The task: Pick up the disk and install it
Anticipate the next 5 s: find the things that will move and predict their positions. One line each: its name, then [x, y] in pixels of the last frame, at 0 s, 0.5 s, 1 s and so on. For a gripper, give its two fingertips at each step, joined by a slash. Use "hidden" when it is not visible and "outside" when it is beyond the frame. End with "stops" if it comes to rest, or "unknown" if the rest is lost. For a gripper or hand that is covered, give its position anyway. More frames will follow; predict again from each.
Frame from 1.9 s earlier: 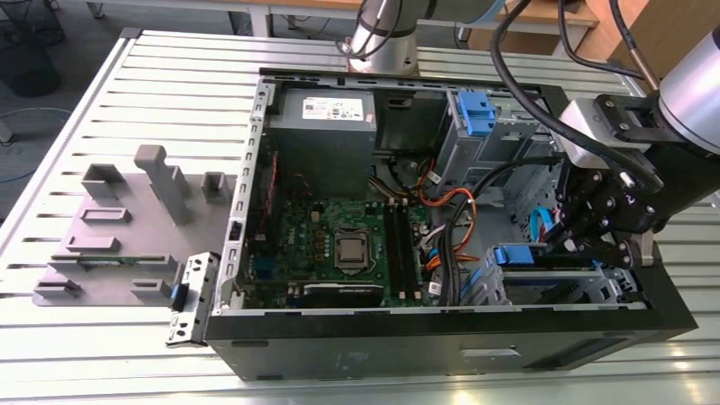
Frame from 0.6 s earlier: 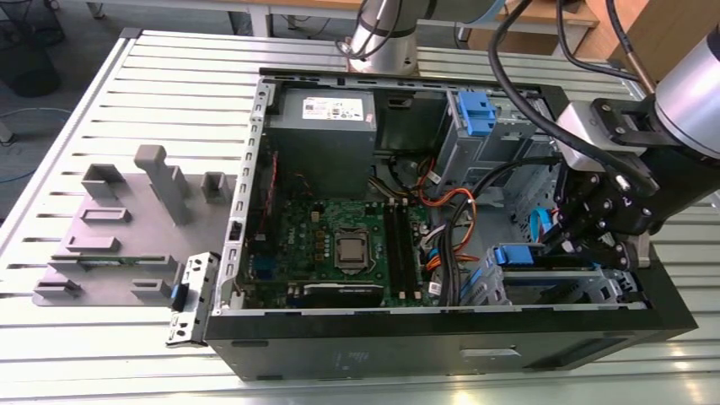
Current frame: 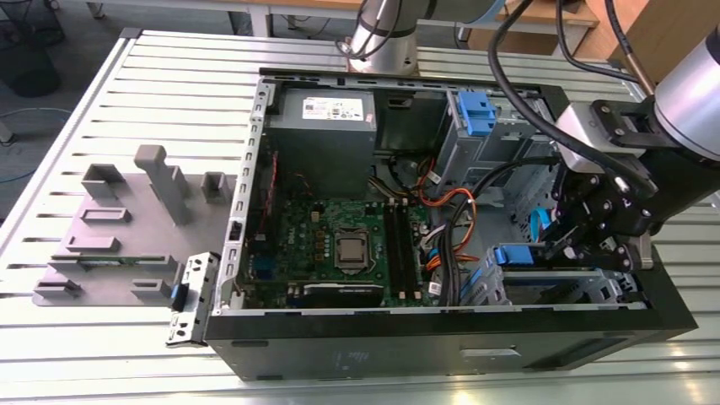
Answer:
black robot gripper: [543, 256]/[538, 239] [545, 255]/[539, 237] [550, 251]/[545, 233] [555, 247]/[549, 230] [561, 247]/[555, 229] [568, 247]/[561, 228] [573, 247]/[566, 228] [575, 247]/[568, 228] [575, 247]/[568, 228] [573, 242]/[566, 223] [571, 238]/[565, 219]

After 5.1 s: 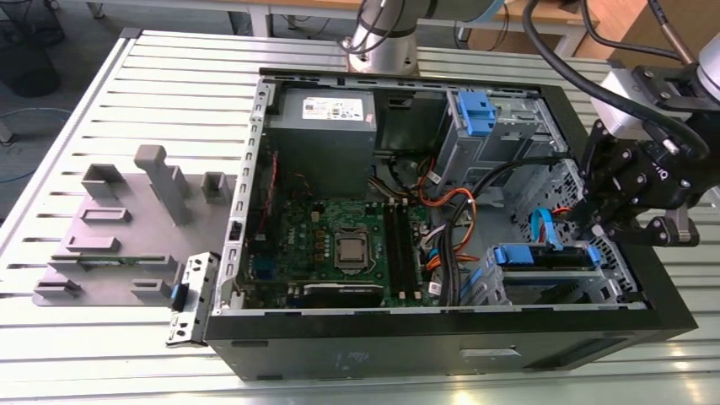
black robot gripper: [570, 237]/[565, 218] [570, 237]/[565, 217] [572, 238]/[564, 215] [574, 242]/[561, 211] [574, 242]/[561, 211] [574, 242]/[562, 211] [575, 242]/[563, 211] [578, 242]/[565, 212] [581, 242]/[568, 213] stops

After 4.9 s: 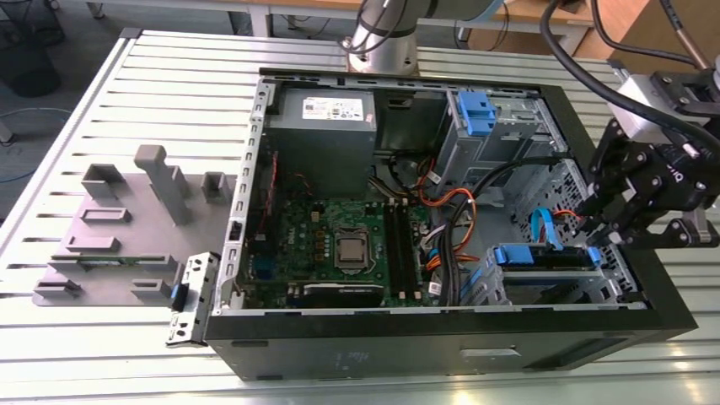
black robot gripper: [586, 243]/[574, 214] [585, 241]/[574, 217] [583, 239]/[575, 220] [581, 237]/[575, 223] [580, 234]/[576, 226] stops

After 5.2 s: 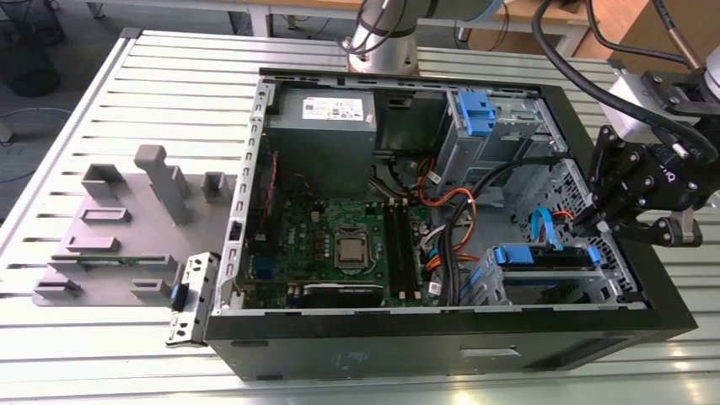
black robot gripper: [575, 233]/[571, 225] [574, 235]/[571, 227] [574, 237]/[570, 229] [572, 239]/[569, 232] [570, 241]/[567, 234] [570, 245]/[567, 237] [570, 247]/[567, 239] stops

